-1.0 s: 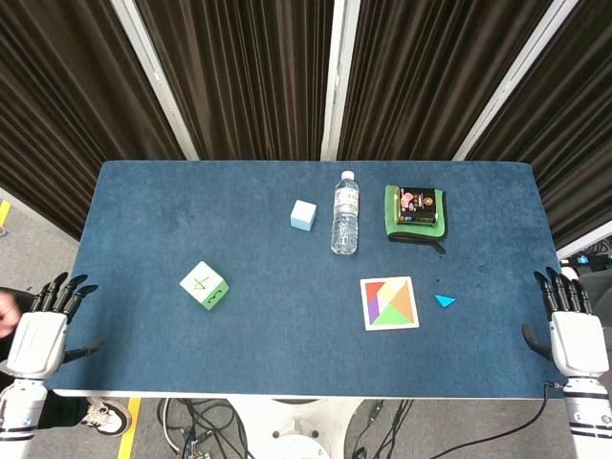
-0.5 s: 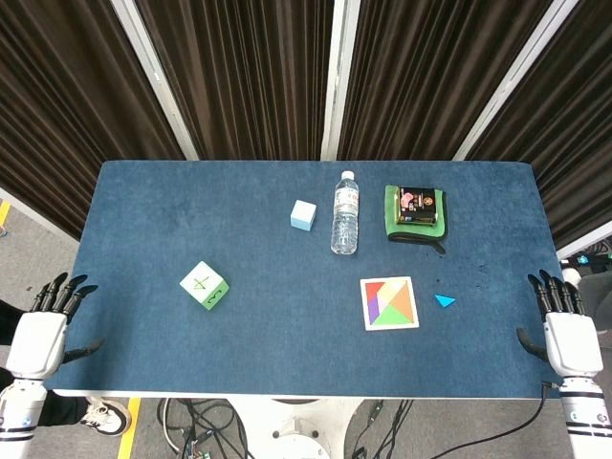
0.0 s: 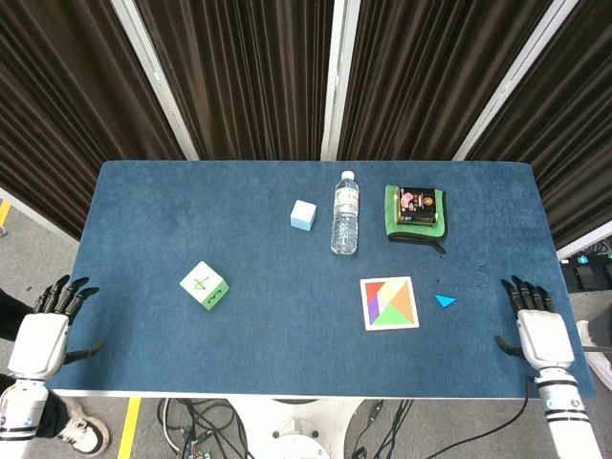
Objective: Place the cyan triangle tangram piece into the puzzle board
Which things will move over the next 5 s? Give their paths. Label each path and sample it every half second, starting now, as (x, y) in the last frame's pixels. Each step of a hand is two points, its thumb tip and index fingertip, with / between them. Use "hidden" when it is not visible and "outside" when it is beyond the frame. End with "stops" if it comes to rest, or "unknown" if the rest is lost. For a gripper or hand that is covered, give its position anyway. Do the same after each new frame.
cyan triangle tangram piece: (444, 300) (444, 300) (444, 300) (444, 300) (444, 300) (444, 299) (444, 296) (427, 282) (410, 285) (403, 285) (401, 284)
left robot hand: (104, 341)/(99, 289) (101, 341)/(97, 289) (100, 342)/(96, 290) (100, 341)/(94, 289) (99, 340)/(94, 289) (99, 342)/(95, 290) (100, 341)/(96, 290) (97, 342)/(91, 289) (93, 342)/(88, 290) stops
right robot hand: (496, 337)/(502, 280) (460, 323)/(464, 273) (448, 317)/(449, 282) (444, 311)/(443, 284) (443, 309)/(441, 289) (444, 306)/(443, 292) (444, 303)/(442, 290) (427, 290)/(424, 275) (410, 292)/(408, 279) (403, 291)/(400, 279) (401, 291)/(398, 279)

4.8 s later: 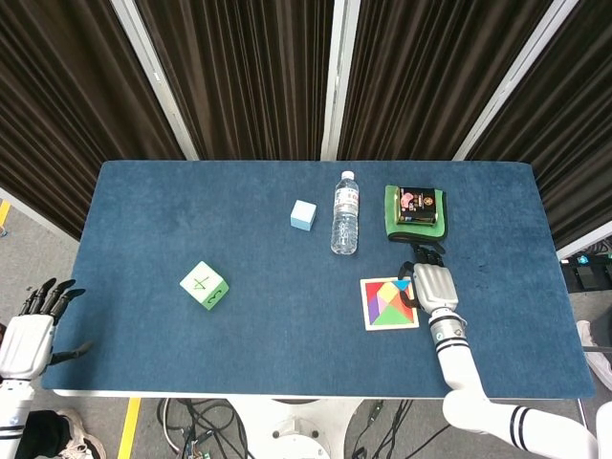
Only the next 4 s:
right robot hand: (402, 291)/(399, 278) (401, 292)/(398, 279) (399, 292)/(397, 279) (397, 292)/(395, 279) (396, 292)/(394, 279) (396, 292)/(394, 278) (395, 291)/(393, 273) (419, 294)/(419, 262) (463, 302)/(468, 253)

